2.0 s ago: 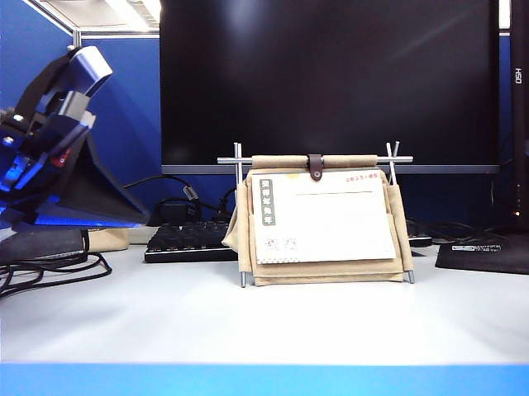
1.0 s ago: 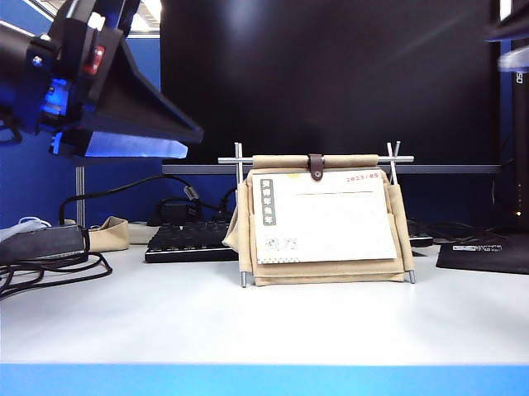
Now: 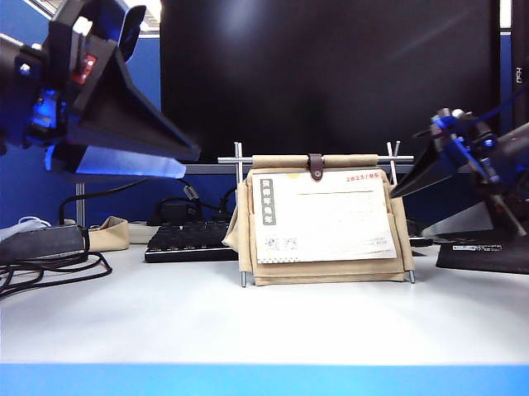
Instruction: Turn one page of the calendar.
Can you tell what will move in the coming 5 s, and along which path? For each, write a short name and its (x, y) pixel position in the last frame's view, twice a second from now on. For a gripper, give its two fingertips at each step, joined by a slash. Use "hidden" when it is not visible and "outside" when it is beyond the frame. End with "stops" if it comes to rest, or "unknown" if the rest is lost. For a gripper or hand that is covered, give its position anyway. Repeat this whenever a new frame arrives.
May 2023 calendar page: (322, 216) (322, 216) (321, 216) (319, 216) (318, 215) (319, 215) (318, 215) (318, 215) (317, 215) (313, 214) (309, 213)
robot's right gripper: (395, 197)/(427, 236) (389, 190)/(419, 232) (380, 222)/(409, 263) (371, 215)/(393, 249) (371, 237)/(395, 271) (372, 232)/(395, 263) (369, 226)/(389, 258) (381, 228)/(401, 260) (377, 234)/(399, 265) (365, 237)/(385, 268) (351, 224)/(368, 255)

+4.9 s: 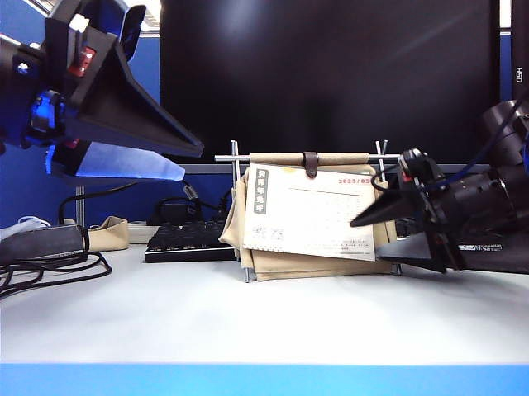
beige tent-shaped desk calendar: (312, 215) (312, 216) (308, 215) (303, 208) (294, 216) (304, 218) (341, 219) (361, 220) (380, 219) (384, 219) (388, 213)
May 2023 calendar page: (310, 213) (306, 212) (299, 202) (292, 177) (279, 166) (299, 135) (318, 113) (333, 104) (354, 108) (366, 110) (380, 134)
robot's left gripper: (189, 172)/(206, 150) (191, 165)/(208, 143) (191, 164)/(208, 143) (189, 165)/(207, 145) (190, 162)/(208, 142) (190, 162)/(208, 142) (190, 162)/(208, 142) (190, 162)/(208, 142) (190, 163)/(208, 143) (186, 175)/(204, 155) (184, 181)/(203, 161)
robot's right gripper: (357, 229)/(375, 260) (348, 230)/(363, 260) (354, 243)/(355, 244) (353, 183)/(354, 185) (335, 156)/(335, 157) (354, 112)/(355, 113) (355, 72)/(356, 73) (364, 46)/(365, 48) (386, 64)/(387, 66) (406, 72)/(407, 73) (441, 112)/(443, 113)

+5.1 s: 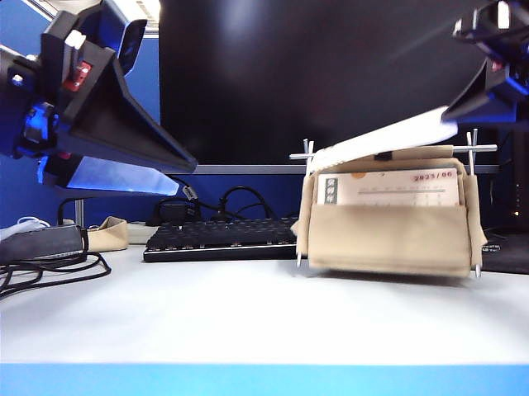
beige tent-shaped desk calendar: (389, 211) (434, 219) (477, 220) (483, 220) stops
May 2023 calendar page: (384, 140) (419, 114) (467, 110) (475, 105) (475, 103) (457, 109) (427, 139) stops
robot's left gripper: (183, 186)/(201, 166) (182, 187)/(200, 169) (182, 188)/(200, 169) (182, 191)/(200, 171) (184, 199)/(200, 178) (183, 207)/(198, 182) (182, 211)/(197, 185) (183, 211)/(198, 184) (219, 216)/(236, 192) (223, 212)/(240, 189) (224, 209)/(241, 186)
robot's right gripper: (448, 118)/(450, 119) (466, 71)/(467, 72) outside outside outside outside (513, 26)/outside outside (361, 40)/(384, 50) (370, 90)/(388, 91) (387, 93)/(395, 93)

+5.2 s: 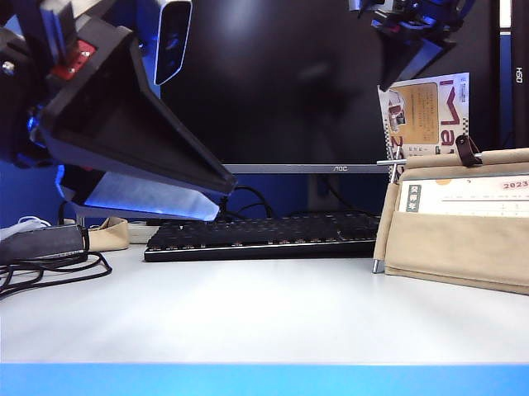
beige tent-shaped desk calendar: (482, 220) (482, 220) (469, 218) (421, 215) (414, 224) (409, 228) (401, 229) (397, 230) (396, 230) (396, 230) (414, 224)
May 2023 calendar page: (426, 139) (425, 139) (420, 131) (406, 106) (418, 130) (437, 152) (434, 174) hidden hidden hidden hidden
robot's left gripper: (224, 209)/(242, 185) (225, 208)/(242, 184) (225, 207)/(243, 183) (225, 206)/(242, 184) (225, 207)/(241, 186) (225, 207)/(242, 186) (226, 205)/(242, 184) (228, 197)/(245, 177) (229, 191)/(247, 172) (230, 177)/(251, 157) (229, 175)/(252, 153)
robot's right gripper: (381, 92)/(399, 91) (382, 110)/(384, 110) (385, 110)/(386, 110) (399, 48)/(400, 48) (421, 90)/(422, 90) (471, 124)/(472, 124) (469, 184)/(493, 190) (475, 58)/(499, 65) (452, 97)/(468, 109) (451, 182)/(462, 188) (460, 202)/(472, 204)

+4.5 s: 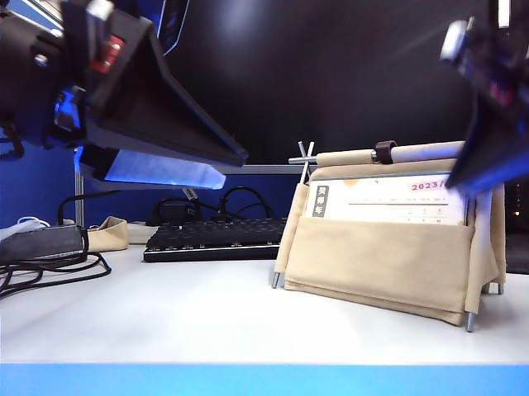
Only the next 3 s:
beige tent-shaped desk calendar: (396, 230) (414, 224) (422, 222) stops
robot's left gripper: (230, 177)/(251, 157) (229, 175)/(252, 153) (231, 164)/(254, 143) (232, 159)/(250, 143) (161, 194)/(163, 194) (124, 239)/(124, 239) (112, 265)/(112, 265)
robot's right gripper: (451, 183)/(462, 188) (460, 202)/(473, 204) (496, 156)/(508, 160) outside outside outside outside

